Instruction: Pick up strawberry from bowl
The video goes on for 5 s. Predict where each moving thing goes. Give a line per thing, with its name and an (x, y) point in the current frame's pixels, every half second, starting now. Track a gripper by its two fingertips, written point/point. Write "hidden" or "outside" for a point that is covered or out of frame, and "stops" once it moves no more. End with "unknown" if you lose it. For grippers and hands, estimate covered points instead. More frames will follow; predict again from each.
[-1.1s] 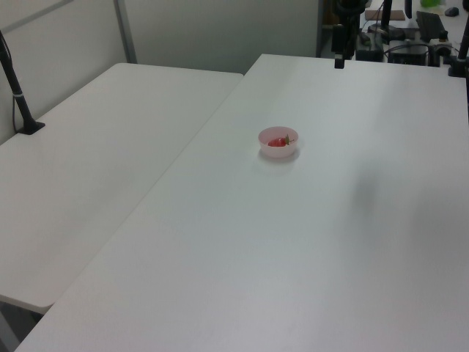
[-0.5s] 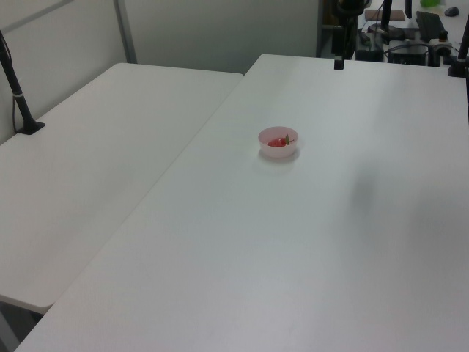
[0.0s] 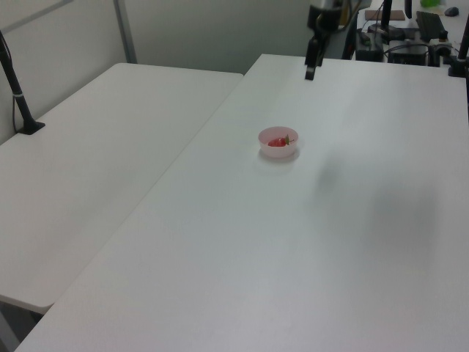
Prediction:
red strawberry: (279, 143) (279, 143) (279, 143) (279, 143) (279, 143) (279, 143) (276, 136) (275, 114) (285, 102) (295, 105) (292, 111)
gripper: (317, 67)/(309, 80) (301, 102)/(294, 115) (287, 127)/(281, 140) (278, 135)/(274, 148) (281, 135)/(279, 148) (280, 140)/(280, 149) (278, 136)/(277, 144) (272, 109)/(270, 117) (294, 91)/(291, 99) (297, 104)/(295, 112) (294, 83)/(289, 101)

